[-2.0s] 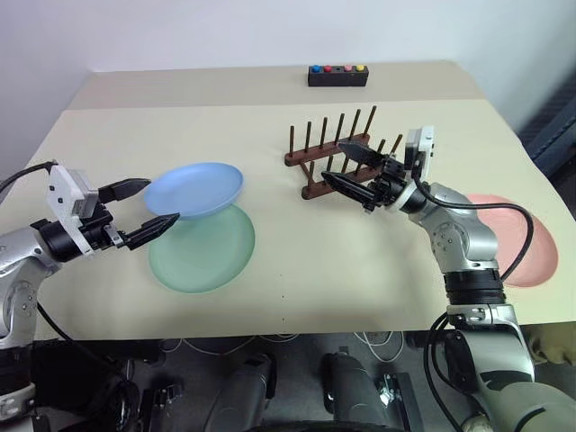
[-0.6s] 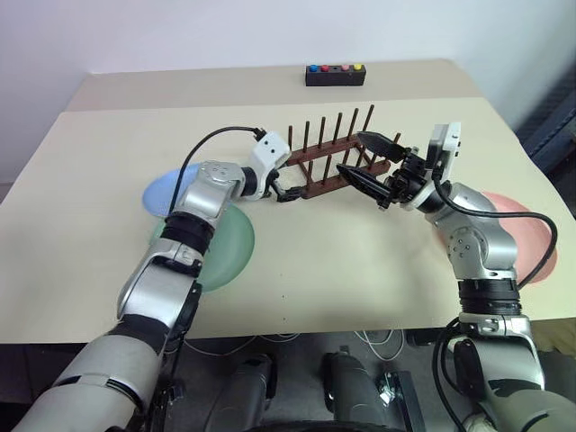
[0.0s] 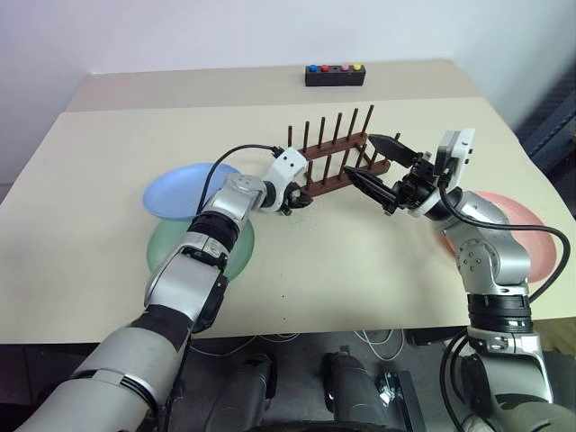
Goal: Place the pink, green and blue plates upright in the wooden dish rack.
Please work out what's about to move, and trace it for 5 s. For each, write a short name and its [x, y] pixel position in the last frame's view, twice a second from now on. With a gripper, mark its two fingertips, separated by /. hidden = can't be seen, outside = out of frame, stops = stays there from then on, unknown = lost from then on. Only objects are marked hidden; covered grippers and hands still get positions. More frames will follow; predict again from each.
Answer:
wooden dish rack: [339, 158] [336, 155] [350, 168] [359, 197] [361, 202] [362, 203] [363, 203] [361, 199] [350, 178] [344, 161] [344, 158]
left gripper: [307, 193]/[313, 200] [308, 191]/[312, 196] [309, 199]/[312, 205] [311, 224]/[314, 234] [311, 217]/[320, 248] [324, 199]/[327, 210] [340, 230]/[341, 234] [333, 235]/[334, 240] [327, 207]/[329, 211] [312, 187]/[313, 191] [305, 175]/[311, 183]
right gripper: [368, 136]/[343, 167] [369, 139]/[345, 169] [402, 133]/[377, 165] [408, 134]/[382, 165] [407, 134]/[382, 165] [392, 153]/[384, 163] [399, 225]/[398, 229] [386, 234]/[385, 238] [372, 203]/[370, 206] [365, 185]/[364, 189] [376, 177]/[370, 186]

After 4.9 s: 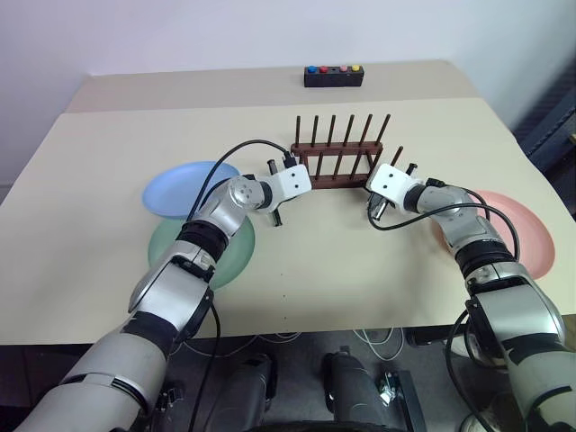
pink plate: [499, 237] [499, 237] [501, 237] [503, 233] [505, 141] [454, 71] [414, 97] [398, 119] stops
left gripper: [309, 185]/[311, 188] [291, 136]/[311, 161] [278, 157]/[287, 197] [270, 158]/[277, 204] [265, 151]/[276, 196] [262, 149]/[274, 194] [257, 154]/[271, 199] [256, 155]/[271, 198] [235, 146]/[256, 180] [170, 166]/[191, 197] [130, 242]/[124, 296]
right gripper: [365, 184]/[364, 187] [420, 149]/[394, 179] [457, 221]/[430, 246] [470, 248]/[461, 256] [478, 152]/[479, 158] [466, 50]/[468, 55] [432, 72]/[433, 76] [414, 83]/[419, 104] [441, 50]/[440, 74] [410, 84]/[413, 127] [383, 108]/[391, 155]

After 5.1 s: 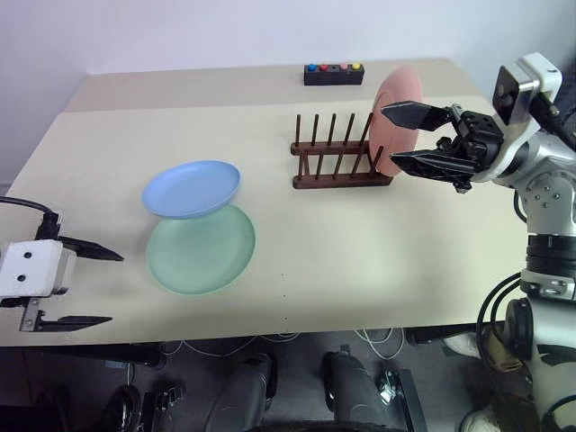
green plate: [200, 248] [198, 249] [198, 249] [198, 249] [202, 246] [210, 224] [240, 216] [232, 158] [218, 162] [234, 149] [265, 146]
blue plate: [190, 190] [187, 191] [187, 191] [187, 191] [188, 189] [184, 177] [191, 178] stops
left gripper: [124, 259]/[112, 319] [118, 227]/[90, 274] [147, 228]/[118, 268] [168, 234]/[136, 269] [164, 249]/[147, 264] [174, 249]/[170, 254] [200, 244]/[197, 250] [201, 184]/[202, 192] [198, 202]/[197, 207] [198, 193]/[196, 197] [212, 176]/[210, 181]
right gripper: [381, 110]/[389, 157] [383, 111]/[390, 157] [386, 109]/[390, 152] [388, 121]/[393, 164] [389, 129]/[393, 171] [388, 130]/[392, 172] [386, 130]/[390, 172] [388, 124]/[390, 165] [383, 120]/[385, 165] [344, 139]/[341, 193] [294, 128]/[292, 187]

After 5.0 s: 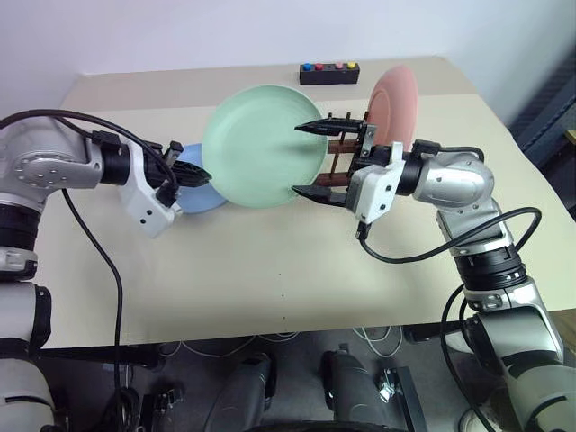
pink plate: [391, 120] [389, 120] [389, 120] [388, 120] [385, 119] [376, 118] stops
green plate: [265, 146] [265, 136] [272, 127] [278, 122] [281, 109] [298, 76] [345, 54] [357, 63] [358, 71] [360, 78] [357, 77]
blue plate: [193, 179] [191, 179] [191, 179] [191, 179] [188, 181] [180, 183] stops
left gripper: [212, 176]/[210, 181] [215, 167]/[212, 172] [220, 160]/[217, 165] [225, 155]/[223, 159] [227, 142]/[230, 158] [226, 110]/[247, 169] [203, 126]/[226, 162] [205, 135]/[226, 167] [206, 139]/[228, 173] stops
right gripper: [294, 128]/[292, 187] [291, 163]/[296, 215] [275, 156]/[282, 204] [268, 162]/[274, 189] [273, 168]/[277, 176] [287, 125]/[288, 133] [346, 37]/[347, 43] [372, 20]/[373, 27] [373, 27]/[373, 33] [373, 35]/[373, 41] [372, 31]/[372, 38]

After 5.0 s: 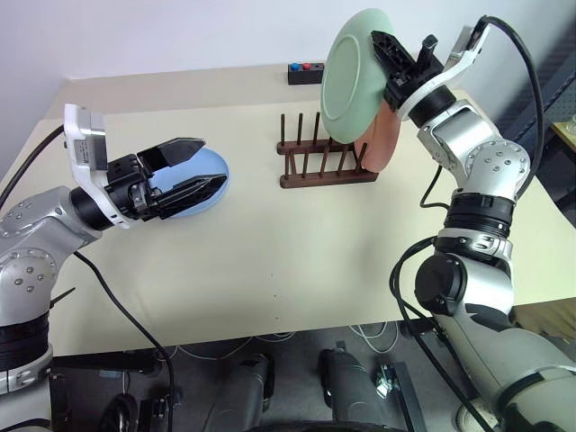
green plate: [357, 77] [346, 106] [343, 115] [339, 119] [338, 120] [337, 120] [337, 120] [337, 120] [338, 120] [339, 120] [343, 121]
blue plate: [183, 182] [183, 182] [183, 182] [183, 182] [183, 182] [180, 182] [180, 182] [176, 156] [170, 111] [172, 48] [216, 50]
left gripper: [206, 142]/[228, 176] [205, 142]/[228, 177] [189, 140]/[215, 169] [169, 137]/[200, 159] [147, 162]/[143, 172] [151, 177]/[122, 188] [166, 180]/[140, 196] [152, 166]/[141, 173] [134, 132]/[130, 137] [135, 85]/[131, 89] [176, 91]/[173, 95]
right gripper: [372, 31]/[372, 38] [352, 67]/[353, 73] [348, 54]/[355, 59] [346, 29]/[362, 34] [337, 31]/[359, 34] [330, 40]/[356, 40] [331, 49]/[358, 47] [326, 64]/[353, 55] [312, 83]/[335, 72] [273, 103]/[266, 166] [238, 104]/[239, 160]

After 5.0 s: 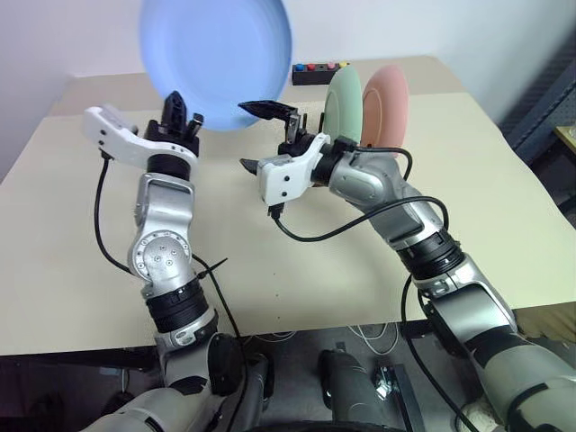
green plate: [343, 121] [347, 121] [344, 121] [343, 121] [340, 121] [337, 120] [337, 120] [343, 120] [353, 121] stops
blue plate: [216, 50] [236, 57] [249, 47] [286, 1] [296, 71] [311, 80] [311, 66] [308, 104] [294, 121] stops
left gripper: [176, 91]/[173, 95] [189, 90]/[184, 95] [217, 90]/[196, 109] [191, 121]/[157, 121] [196, 169]/[164, 151] [194, 173]/[163, 147] stops
right gripper: [238, 104]/[239, 160] [236, 132]/[239, 139] [240, 121]/[242, 128] [248, 21]/[243, 27] [290, 54]/[290, 59] [318, 47]/[319, 52] [326, 22]/[326, 28] [320, 63]/[320, 68] [301, 67]/[312, 96] [346, 4]/[350, 25] [365, 155]/[362, 162]

